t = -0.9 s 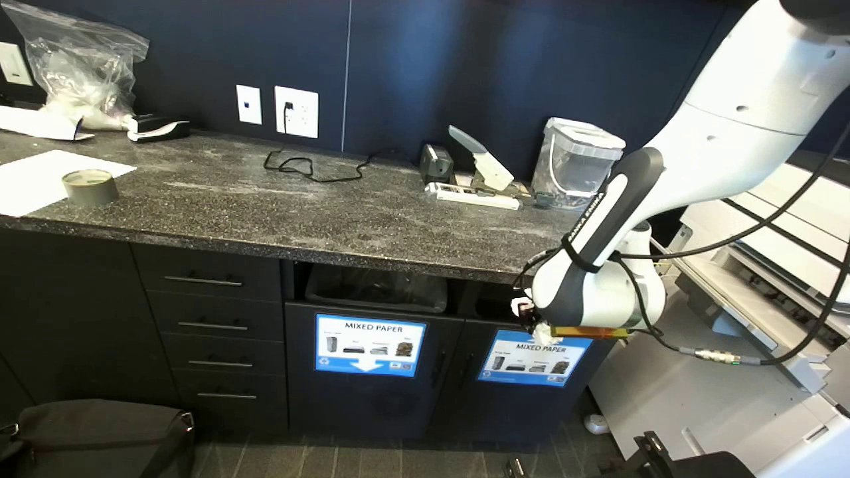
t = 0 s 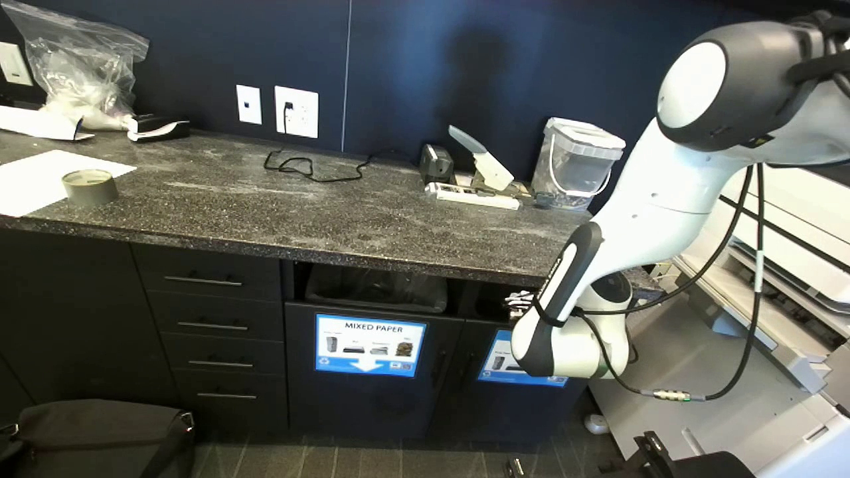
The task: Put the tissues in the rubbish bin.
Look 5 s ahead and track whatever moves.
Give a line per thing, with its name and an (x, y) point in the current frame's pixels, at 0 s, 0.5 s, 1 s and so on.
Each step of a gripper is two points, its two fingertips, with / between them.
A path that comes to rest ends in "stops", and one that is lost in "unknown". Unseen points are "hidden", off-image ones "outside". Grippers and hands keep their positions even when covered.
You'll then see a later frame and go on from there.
crumpled white tissues: (526, 307) (517, 297) (513, 295) hidden hidden hidden hidden hidden hidden hidden hidden
gripper: (521, 325)/(517, 324) (512, 315)/(508, 314) (507, 308)/(502, 307) (500, 297)/(496, 296) (502, 299)/(489, 298) (512, 297)/(484, 301) (524, 298)/(495, 306) (538, 310)/(509, 323) (564, 299)/(535, 313) (604, 253)/(574, 266) (662, 207)/(627, 218)

